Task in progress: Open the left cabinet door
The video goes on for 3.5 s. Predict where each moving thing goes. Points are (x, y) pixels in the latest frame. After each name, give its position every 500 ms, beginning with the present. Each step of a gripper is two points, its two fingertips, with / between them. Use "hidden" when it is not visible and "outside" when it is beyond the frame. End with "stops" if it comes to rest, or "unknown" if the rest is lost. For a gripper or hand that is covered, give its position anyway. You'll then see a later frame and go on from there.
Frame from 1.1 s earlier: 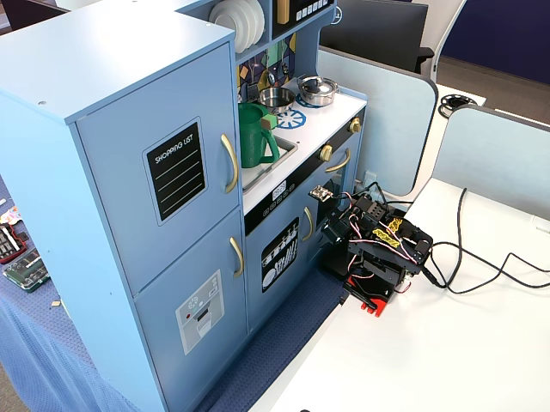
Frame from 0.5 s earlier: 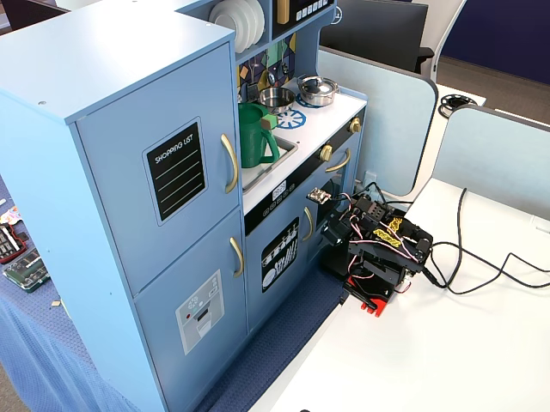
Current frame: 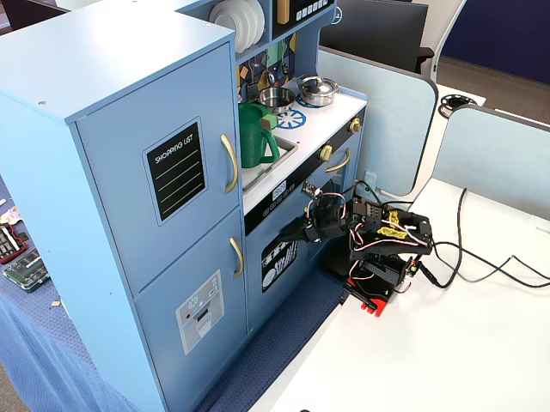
blue shopping list door: (167, 169) (167, 169) (168, 171) (182, 176) (183, 176) (183, 176) (189, 183) (198, 196)
black gripper: (278, 234)/(276, 240) (253, 180)/(252, 197) (235, 167)/(235, 187) (245, 189)/(251, 209) (272, 177)/(276, 194) (270, 173)/(272, 189) (265, 180)/(267, 197) (271, 191)/(274, 208)

